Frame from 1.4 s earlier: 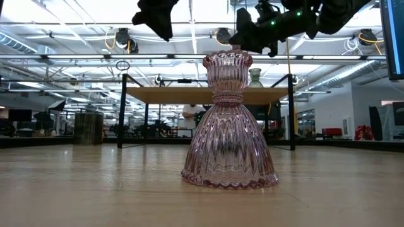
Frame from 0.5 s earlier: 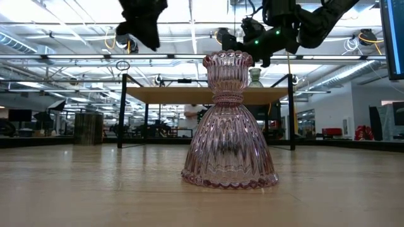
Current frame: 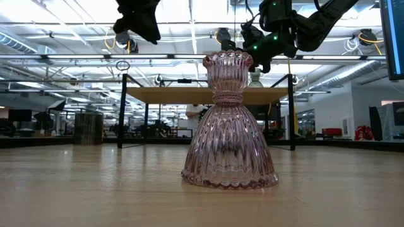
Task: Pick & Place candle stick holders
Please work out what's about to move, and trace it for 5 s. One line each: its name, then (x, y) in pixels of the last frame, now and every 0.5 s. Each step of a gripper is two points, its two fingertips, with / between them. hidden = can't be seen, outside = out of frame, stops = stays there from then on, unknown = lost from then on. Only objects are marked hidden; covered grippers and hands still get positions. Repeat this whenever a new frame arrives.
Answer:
robot's left gripper: (157, 44)/(161, 41) (160, 40)/(163, 36) (160, 38)/(163, 35) (160, 38)/(163, 35) (160, 37)/(163, 33) (160, 34)/(163, 30) stops
robot's right gripper: (224, 64)/(230, 67) (222, 65)/(228, 68) (223, 70)/(229, 73) (223, 71)/(230, 74) (222, 71)/(230, 75) (222, 69)/(230, 73) (222, 71)/(231, 75) (221, 70)/(232, 75) (219, 59)/(229, 65) (219, 46)/(228, 50) (247, 44)/(252, 45)

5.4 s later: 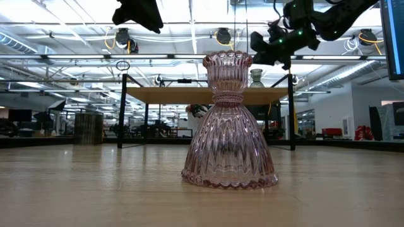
robot's left gripper: (160, 33)/(163, 30) (160, 33)/(163, 29) (160, 33)/(163, 29) (160, 33)/(163, 29) (160, 33)/(163, 30) (160, 33)/(163, 30) (160, 33)/(163, 29) (159, 30)/(162, 26) (157, 20)/(159, 15) outside outside
robot's right gripper: (251, 60)/(251, 61) (256, 73)/(256, 73) (254, 75)/(254, 75) (252, 76)/(252, 76) (251, 76)/(251, 76) (254, 73)/(254, 73) (265, 60)/(265, 60) (278, 49)/(278, 49) (284, 22)/(284, 22) outside outside

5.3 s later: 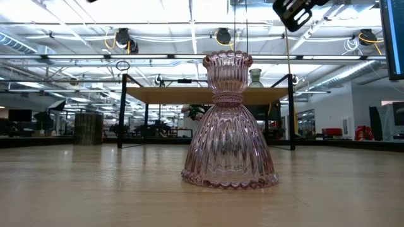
pink ribbed glass candlestick holder: (229, 121) (229, 121) (229, 121) (229, 121) (229, 121) (229, 121) (232, 121) (235, 121) (231, 115) (228, 110) (234, 81)
robot's left gripper: (153, 2)/outside (130, 44)/(134, 35) (114, 50)/(116, 41) (95, 59)/(95, 51) (87, 48)/(85, 39) (86, 43)/(84, 34) stops
robot's right gripper: outside (278, 1)/(278, 1) (258, 5)/(258, 5) (235, 27)/(231, 37) (240, 27)/(232, 53) (232, 54)/(227, 78) (225, 82)/(221, 103) (226, 95)/(224, 107) (224, 102)/(223, 105) (226, 77)/(225, 80) (232, 33)/(231, 35)

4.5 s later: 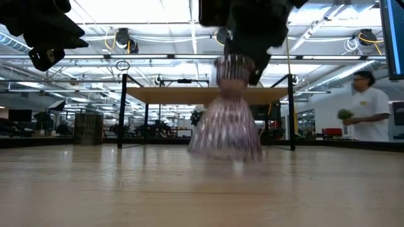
pink ribbed glass candlestick holder: (228, 110) (234, 81) (240, 60) (245, 67) (249, 74) (247, 75) (251, 74) (254, 74) (250, 74) (254, 74) (254, 74)
robot's right gripper: (226, 77)/(225, 80) (232, 33)/(231, 35) (243, 44)/(244, 45) (249, 55)/(249, 56) (253, 62)/(253, 63) (254, 67)/(255, 67) (258, 58)/(259, 59) (256, 65)/(256, 66) (256, 67)/(257, 68) (261, 63)/(261, 64) (255, 65)/(256, 65)

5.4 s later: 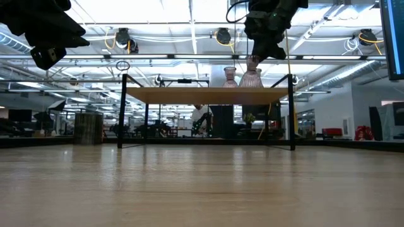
robot's left gripper: (87, 43)/(84, 34) (87, 43)/(84, 34) (87, 43)/(84, 34) (87, 42)/(85, 33) (88, 39)/(85, 30) (89, 36)/(86, 26) (89, 36)/(86, 26) (94, 14)/(91, 3) outside outside outside
robot's right gripper: (254, 66)/(255, 67) (255, 67)/(256, 68) (253, 66)/(256, 70) (251, 65)/(255, 68) (249, 63)/(253, 67) (250, 58)/(254, 63) (254, 40)/(258, 45) outside/(273, 5) outside (299, 1)/(299, 1) (312, 4)/(312, 4)

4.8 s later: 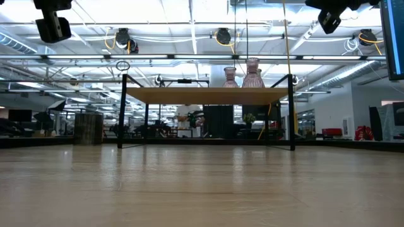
robot's right gripper: (307, 3)/(307, 3) (320, 3)/(320, 3) (320, 11)/(320, 11) (315, 22)/(315, 22) (311, 32)/(311, 32) stops

